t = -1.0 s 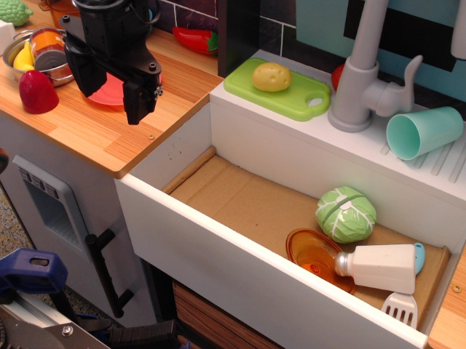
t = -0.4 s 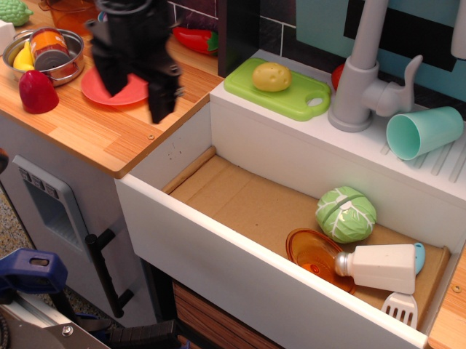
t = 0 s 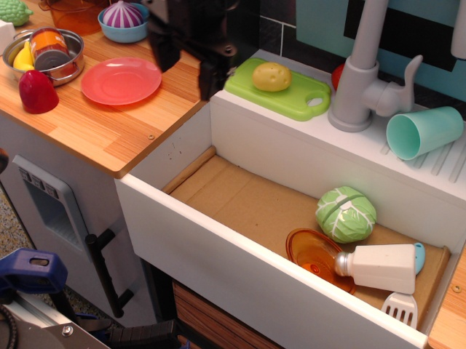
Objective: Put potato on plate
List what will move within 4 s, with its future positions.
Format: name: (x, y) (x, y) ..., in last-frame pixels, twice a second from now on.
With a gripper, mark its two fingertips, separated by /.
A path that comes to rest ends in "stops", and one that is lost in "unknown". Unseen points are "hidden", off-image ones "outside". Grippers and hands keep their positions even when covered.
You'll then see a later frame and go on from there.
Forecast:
yellow potato: (272, 77) (272, 77) (272, 77) (271, 77) (268, 78) (257, 78) (236, 67) (187, 48) (136, 51)
black robot gripper: (164, 71)/(205, 99) (212, 57)/(246, 85) (244, 49)/(274, 76) (260, 59)/(290, 87) (253, 72)/(280, 99) (245, 74)/(264, 97) (226, 63)/(245, 87) (176, 47)/(197, 70) (127, 50)/(145, 73)

